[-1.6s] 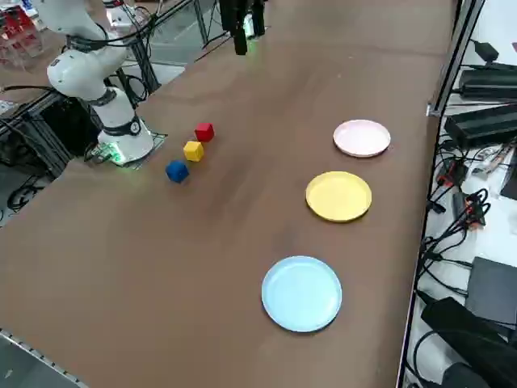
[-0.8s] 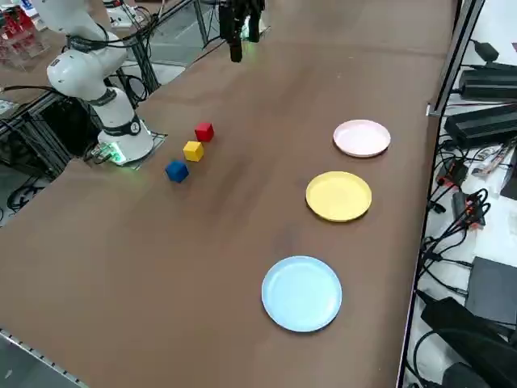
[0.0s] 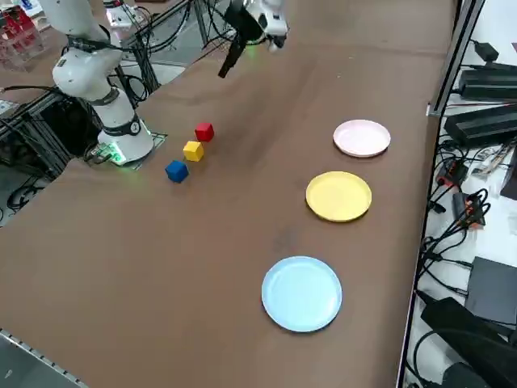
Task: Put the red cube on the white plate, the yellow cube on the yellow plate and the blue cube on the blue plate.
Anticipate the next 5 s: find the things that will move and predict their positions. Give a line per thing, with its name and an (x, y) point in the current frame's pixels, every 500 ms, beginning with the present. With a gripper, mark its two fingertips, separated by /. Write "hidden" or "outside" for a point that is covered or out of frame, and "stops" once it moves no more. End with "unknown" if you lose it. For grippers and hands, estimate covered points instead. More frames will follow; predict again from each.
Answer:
red cube: (204, 133) (204, 133) (204, 133) (204, 133) (204, 133) (204, 133) (204, 133) (204, 133) (210, 124) (219, 112) (258, 105)
gripper: (221, 75)/(228, 60) (209, 107)/(216, 92) (198, 130)/(206, 116) (197, 136)/(205, 122) (200, 136)/(209, 122) (199, 136)/(210, 123) (199, 135)/(209, 122) (197, 136)/(207, 124) (198, 139)/(206, 129) (206, 127)/(213, 117) (249, 88)/(257, 77)

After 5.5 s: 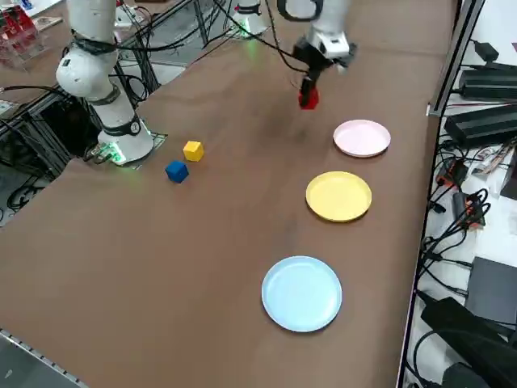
red cube: (309, 99) (327, 110) (345, 121) (355, 128) (357, 131) (359, 134) stops
gripper: (302, 104)/(308, 93) (334, 119)/(340, 108) (346, 128)/(352, 116) (353, 136)/(358, 123) (353, 137)/(359, 120) (357, 122)/(365, 105) (339, 82)/(351, 62) (275, 56)/(290, 36) (266, 74)/(281, 54) (230, 98)/(244, 80) (187, 132)/(201, 115)

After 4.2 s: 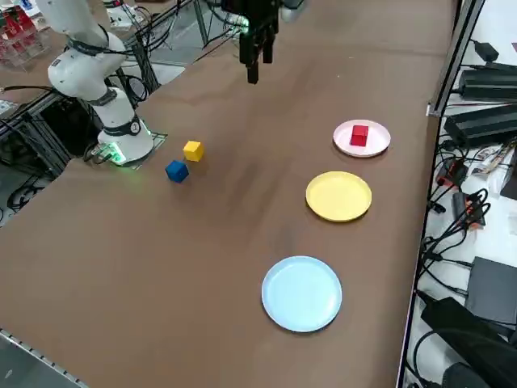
yellow cube: (193, 151) (193, 151) (193, 151) (193, 151) (193, 151) (193, 151) (193, 152) (192, 153) (221, 136) (275, 152) (328, 169)
gripper: (251, 84)/(266, 65) (201, 117)/(215, 99) (183, 142)/(197, 125) (186, 152)/(199, 136) (185, 154)/(197, 138) (185, 157)/(197, 141) (185, 159)/(197, 144) (185, 159)/(194, 147) (211, 143)/(220, 131) (276, 141)/(284, 127) (331, 174)/(338, 159)

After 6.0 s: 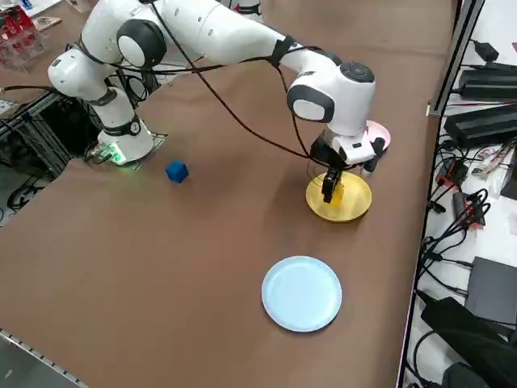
gripper: (328, 201)/(337, 182) (340, 184)/(351, 163) (325, 124)/(337, 103) (244, 101)/(259, 80) (214, 132)/(229, 109) (181, 141)/(196, 121) (177, 160)/(191, 141) (176, 169)/(193, 152) (171, 171)/(188, 154) (164, 175)/(182, 158) (164, 179)/(182, 163)

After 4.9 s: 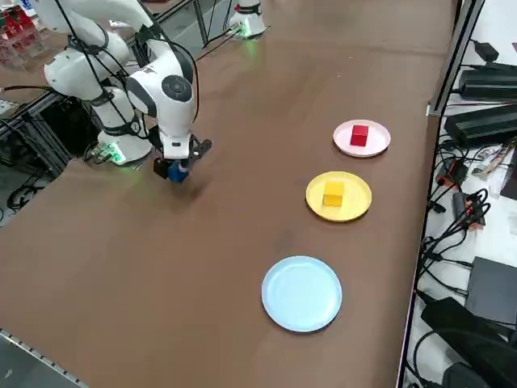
blue cube: (177, 171) (189, 169) (201, 167) (212, 165) (239, 205) (265, 244) (291, 284) stops
gripper: (163, 177)/(181, 161) (165, 181)/(182, 166) (166, 177)/(179, 165) (204, 174)/(218, 161) (267, 206)/(280, 191) (295, 274)/(310, 256) (280, 296)/(296, 278) (277, 296)/(293, 278) (277, 295)/(293, 278) (281, 292)/(304, 267) (289, 263)/(312, 238)

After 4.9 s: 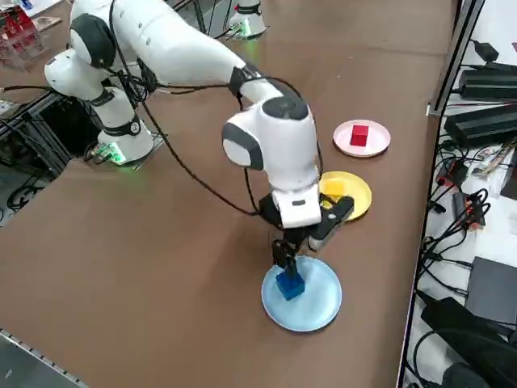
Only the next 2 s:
gripper: (291, 275)/(313, 249) (281, 191)/(303, 167) (253, 85)/(271, 65) (254, 65)/(271, 47) (247, 59)/(264, 42)

